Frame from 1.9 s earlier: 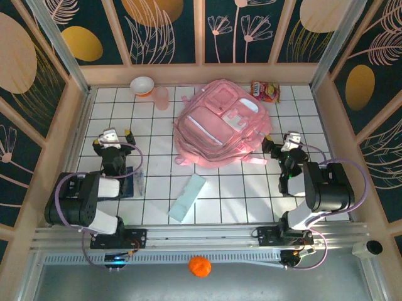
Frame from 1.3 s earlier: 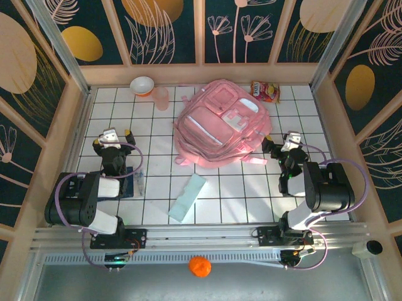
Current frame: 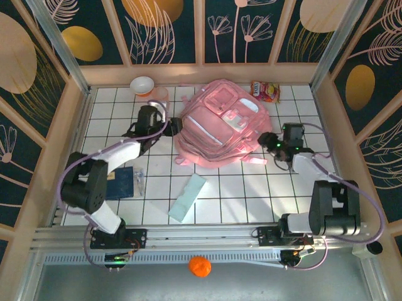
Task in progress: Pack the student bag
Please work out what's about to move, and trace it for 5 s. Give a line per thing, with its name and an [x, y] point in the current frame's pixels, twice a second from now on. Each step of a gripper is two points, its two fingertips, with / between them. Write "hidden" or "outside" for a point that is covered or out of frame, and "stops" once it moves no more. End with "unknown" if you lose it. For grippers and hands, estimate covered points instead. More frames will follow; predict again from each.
pink backpack: [222, 124] [222, 123] [236, 124] [235, 124] [235, 124] [234, 124] [235, 124] [235, 124] [237, 123] [235, 123] [231, 125]
robot's left gripper: [168, 121]/[179, 121] [179, 132]/[183, 132] [199, 141]/[207, 143] [187, 130]/[199, 133] [169, 138]/[181, 138] [170, 133]/[182, 134] [187, 126]/[196, 137] [214, 125]/[213, 141] [218, 132]/[214, 147] [219, 134]/[219, 134] [219, 119]/[219, 119]
robot's right gripper: [261, 139]/[269, 147] [244, 143]/[251, 150] [261, 127]/[269, 135] [227, 138]/[239, 138] [210, 149]/[221, 143] [216, 146]/[217, 146] [235, 145]/[241, 141] [244, 151]/[253, 152] [247, 150]/[255, 153] [254, 145]/[264, 151] [247, 129]/[261, 126]

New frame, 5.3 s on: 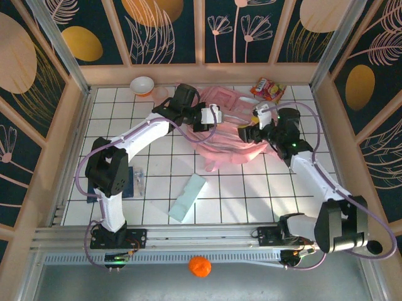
pink backpack: [229, 126] [228, 128] [227, 130] [225, 131] [222, 132] [217, 127] [218, 126] [218, 126] [217, 123] [215, 121] [219, 122]
robot's left gripper: [219, 121]/[219, 121] [219, 123]/[219, 123] [224, 110]/[224, 127] [226, 118]/[225, 133] [222, 128]/[222, 129] [213, 113]/[213, 114] [214, 111]/[214, 111] [215, 109]/[215, 110] [216, 106]/[217, 107] [219, 102]/[219, 103] [226, 105]/[227, 105]
robot's right gripper: [238, 127]/[251, 119] [233, 127]/[235, 125] [233, 128]/[233, 128] [228, 132]/[228, 131] [257, 121]/[265, 115] [258, 140]/[273, 131] [254, 141]/[265, 133] [257, 138]/[258, 138] [256, 134]/[257, 134] [242, 138]/[242, 138] [234, 145]/[234, 145]

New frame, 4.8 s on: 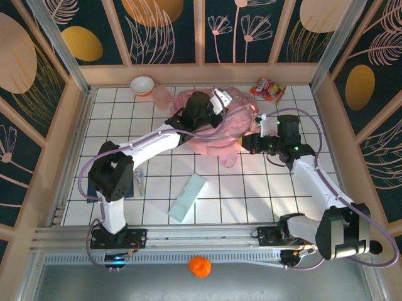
pink backpack: [216, 122] [223, 122] [226, 122] [228, 124] [229, 125] [230, 129] [231, 130] [233, 130] [234, 131] stops
robot's left gripper: [224, 104]/[224, 104] [229, 100]/[230, 100] [233, 92]/[234, 92] [234, 92]/[235, 92] [235, 96]/[236, 96] [236, 99]/[236, 100] [241, 104]/[242, 105] [233, 96]/[241, 100] [199, 124]/[209, 137] [206, 147]/[211, 160] [210, 145]/[211, 147]
robot's right gripper: [239, 141]/[239, 141] [233, 146]/[233, 146] [217, 152]/[217, 152] [203, 151]/[203, 151] [206, 146]/[214, 152] [234, 136]/[245, 145] [229, 129]/[237, 137] [234, 129]/[234, 130] [233, 117]/[234, 118] [232, 110]/[232, 111] [231, 110]/[232, 111]

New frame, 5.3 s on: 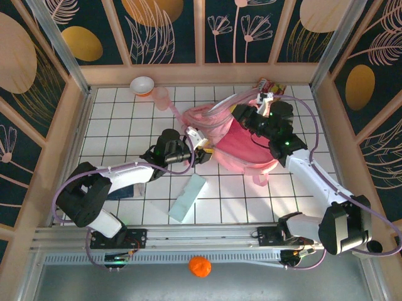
dark blue notebook: [111, 184] [111, 184] [111, 184] [111, 184] [111, 184] [111, 184] [111, 184] [111, 184] [111, 184] [111, 180] [111, 175]
robot's left gripper: [209, 143]/[213, 151] [209, 147]/[210, 147] [193, 140]/[193, 140] [179, 120]/[186, 122] [168, 120]/[184, 121] [157, 138]/[171, 128] [134, 162]/[144, 146] [112, 186]/[117, 167] [116, 201]/[119, 183] [117, 202]/[122, 186] [115, 176]/[122, 165]
robot's right gripper: [231, 109]/[231, 110] [230, 109]/[231, 110] [231, 107]/[232, 108] [235, 106]/[236, 107] [241, 113]/[242, 114] [233, 135]/[241, 142] [225, 146]/[237, 154] [181, 141]/[192, 143] [131, 140]/[139, 138] [128, 156]/[135, 155] [130, 156]/[136, 155]

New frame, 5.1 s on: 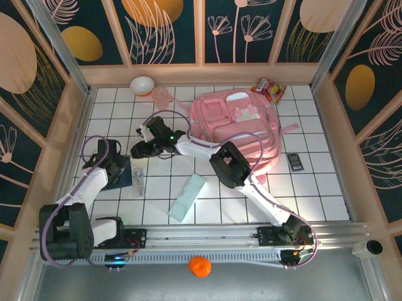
dark blue notebook: [111, 174] [111, 174] [111, 174] [112, 172] [122, 165] [134, 157] [140, 154] [142, 153] [153, 151] [167, 149] [166, 150]
robot's left gripper: [114, 175]/[121, 162] [83, 187]/[89, 167] [88, 194]/[93, 174] [92, 190]/[97, 174] [114, 165]/[121, 153] [146, 145]/[155, 135] [113, 151]/[121, 140] [119, 156]/[124, 150] [140, 152]/[145, 147] [144, 148]/[149, 143] [148, 154]/[152, 150]
robot's right gripper: [132, 156]/[138, 155] [139, 149]/[147, 148] [142, 145]/[150, 144] [147, 144]/[155, 143] [155, 141]/[164, 141] [169, 141]/[178, 142] [158, 143]/[166, 143] [163, 149]/[171, 149] [170, 146]/[178, 147] [178, 140]/[186, 140] [179, 146]/[184, 145]

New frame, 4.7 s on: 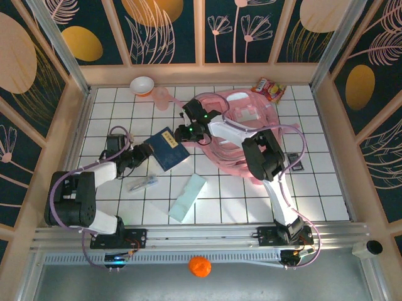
robot's left gripper: [146, 155]/[151, 150] [149, 158]/[153, 154] [152, 156]/[155, 152] [152, 151]/[156, 147] [158, 141]/[161, 137] [160, 139]/[164, 135] [154, 142]/[158, 138] [154, 143]/[158, 140] [152, 151]/[158, 148] [152, 154]/[158, 150] [155, 153]/[160, 150]
robot's right gripper: [178, 140]/[185, 139] [181, 146]/[182, 146] stops

